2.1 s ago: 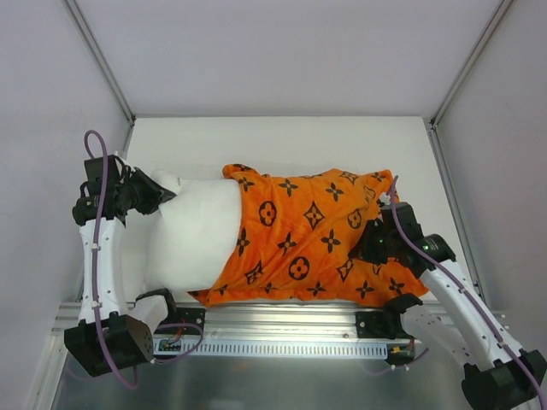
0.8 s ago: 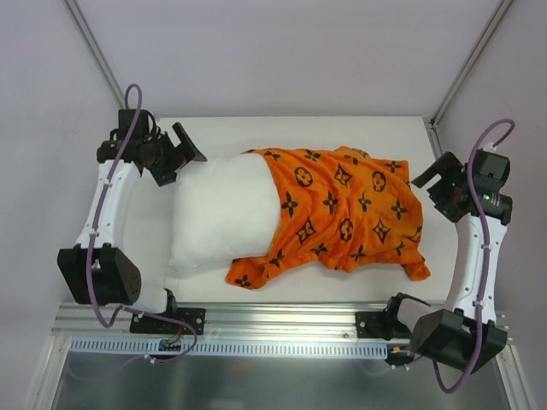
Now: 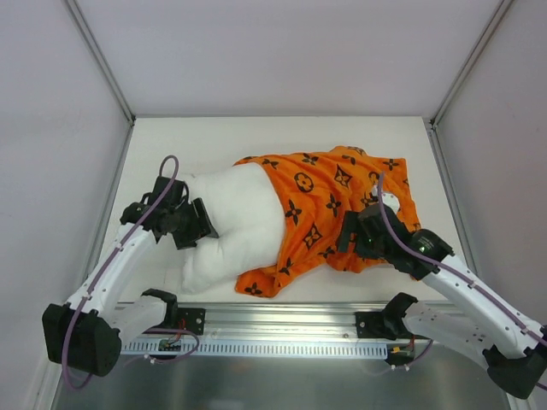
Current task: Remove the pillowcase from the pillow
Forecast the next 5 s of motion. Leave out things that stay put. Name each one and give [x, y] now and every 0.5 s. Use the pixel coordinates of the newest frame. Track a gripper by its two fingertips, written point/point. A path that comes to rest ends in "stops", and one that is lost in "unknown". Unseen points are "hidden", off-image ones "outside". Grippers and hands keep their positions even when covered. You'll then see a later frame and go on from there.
white pillow: [282, 220] [290, 203] [280, 202] [265, 208] [277, 213] [286, 218] [285, 222] [281, 221] [277, 238] [287, 213] [289, 200]
orange patterned pillowcase: [335, 214] [345, 205] [346, 204] [358, 217] [360, 216] [355, 213] [353, 213] [363, 219] [379, 249] [369, 224] [357, 212]
robot's left gripper: [200, 243]/[217, 235] [221, 211]/[223, 211] [199, 196]/[200, 195] [181, 179]/[182, 178] [173, 171]/[192, 154] [192, 217]/[218, 208] [189, 268]/[215, 253] [212, 228]/[213, 228] [175, 208]/[176, 207] [201, 165]/[202, 164] [204, 157]/[205, 156]
robot's right gripper: [338, 242]/[368, 247] [341, 254]/[371, 259] [390, 235]/[390, 235] [437, 220]/[437, 220] [417, 210]/[417, 210] [414, 229]/[414, 229] [411, 228]/[411, 228] [417, 217]/[417, 217] [461, 228]/[461, 228] [410, 160]/[420, 164] [391, 153]/[423, 165]

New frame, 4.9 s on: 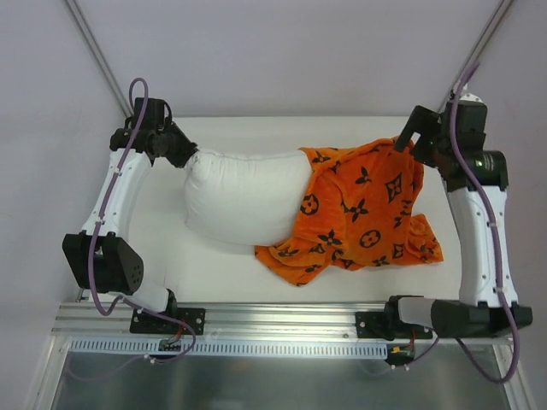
white pillow: [289, 200] [288, 200] [285, 200] [306, 210] [347, 221] [354, 226] [352, 228] [314, 213] [290, 207] [279, 203] [263, 208]
orange patterned pillowcase: [357, 212] [355, 213] [362, 206] [397, 214] [443, 247] [443, 252] [433, 248] [393, 247] [368, 243] [361, 238] [359, 240]
robot's left gripper: [204, 157]/[205, 156] [205, 157]/[206, 156] [192, 157]/[193, 156] [167, 153]/[167, 152] [166, 154]/[166, 154] [242, 207]/[269, 204] [275, 238]/[297, 241] [251, 208]/[253, 207] [221, 202]/[222, 201] [219, 201]/[220, 201] [180, 180]/[180, 179]
robot's right gripper: [398, 142]/[430, 156] [334, 205]/[363, 207] [382, 199]/[382, 199] [416, 212]/[416, 212] [440, 221]/[440, 221] [417, 204]/[417, 204] [410, 204]/[410, 204] [386, 206]/[417, 217] [370, 214]/[400, 221] [331, 240]/[342, 239] [399, 213]/[399, 213]

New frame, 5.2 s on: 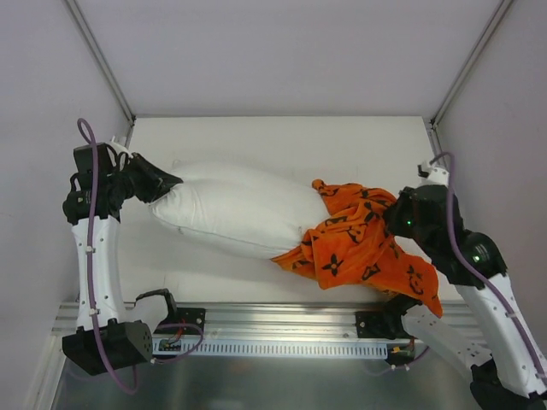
white pillow: [256, 213] [238, 201] [217, 198] [218, 196] [221, 196] [233, 210] [278, 220] [300, 217] [297, 207] [297, 195] [287, 192]
orange patterned pillowcase: [359, 243] [340, 248] [315, 239] [317, 234] [331, 210] [364, 217] [384, 230] [393, 234] [387, 225] [384, 224] [371, 223]
robot's left gripper: [178, 179]/[179, 178] [166, 175]/[167, 173] [146, 177]/[146, 176] [145, 173]/[145, 172] [143, 170]/[143, 168] [133, 172]/[134, 170] [123, 153]/[123, 152] [171, 161]/[194, 148] [196, 198]/[223, 188] [210, 206]/[236, 195] [222, 197]/[223, 196]
robot's right gripper: [386, 212]/[386, 213] [367, 232]/[397, 236] [341, 278]/[366, 281] [322, 291]/[344, 282] [385, 244]/[385, 244] [507, 211]/[507, 211] [453, 176]/[453, 176] [388, 163]/[388, 163] [364, 148]/[397, 149] [384, 177]/[419, 181] [382, 228]/[416, 235]

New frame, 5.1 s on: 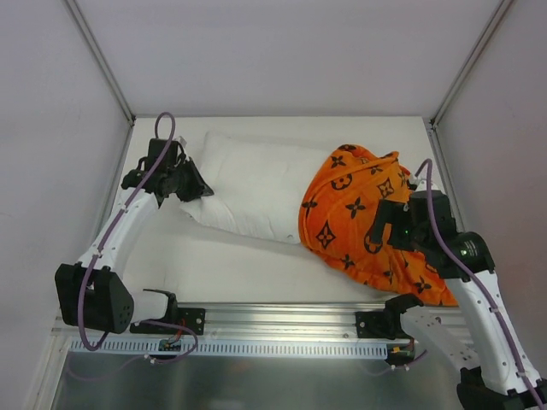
white pillow: [284, 191] [283, 192] [275, 191] [253, 195] [212, 199] [211, 200] [219, 200] [231, 199] [245, 201] [248, 211] [247, 215]
orange patterned pillowcase: [368, 222] [369, 222] [377, 220] [389, 231] [361, 242] [359, 243] [365, 245] [377, 246] [391, 245] [389, 248] [387, 248]
robot's left gripper: [211, 192]/[212, 192] [210, 196]/[211, 196] [197, 197]/[199, 196] [162, 177]/[163, 176] [126, 172]/[127, 170] [129, 174]/[130, 173] [130, 175]/[131, 174] [140, 179]/[141, 178] [145, 180]/[145, 179] [193, 150]/[222, 143] [294, 196]/[322, 213]
robot's right gripper: [370, 231]/[402, 237] [343, 220]/[363, 220] [400, 226]/[400, 226] [423, 216]/[423, 216] [458, 192]/[458, 192] [318, 219]/[347, 216] [309, 213]/[320, 212] [375, 201]/[375, 201] [412, 180]/[412, 180] [373, 221]/[373, 221] [374, 216]/[374, 216]

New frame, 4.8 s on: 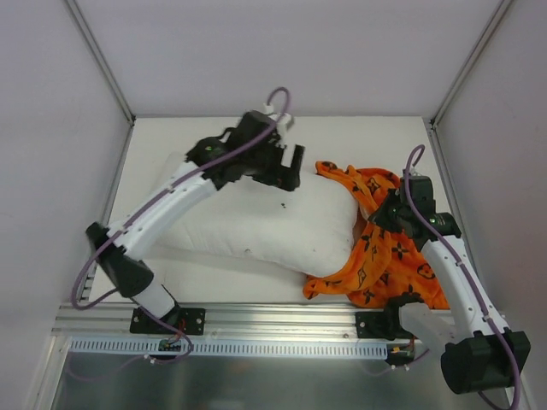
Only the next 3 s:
white pillow: [248, 215] [246, 214] [224, 196] [195, 176] [175, 168] [198, 180] [197, 180]
orange patterned pillowcase: [387, 248] [387, 248] [387, 243] [389, 237] [398, 234] [391, 234] [391, 236]
robot's left gripper: [267, 172]/[298, 182] [306, 207]/[307, 208] [242, 154]/[243, 154] [209, 133]/[210, 132] [190, 138]/[200, 130] [186, 147]/[214, 131] [183, 195]/[212, 187]
robot's right gripper: [370, 218]/[370, 218] [375, 216]/[375, 216] [369, 218]/[369, 218] [387, 197]/[387, 197] [426, 158]/[427, 159] [397, 162]/[429, 176] [405, 207]/[437, 222]

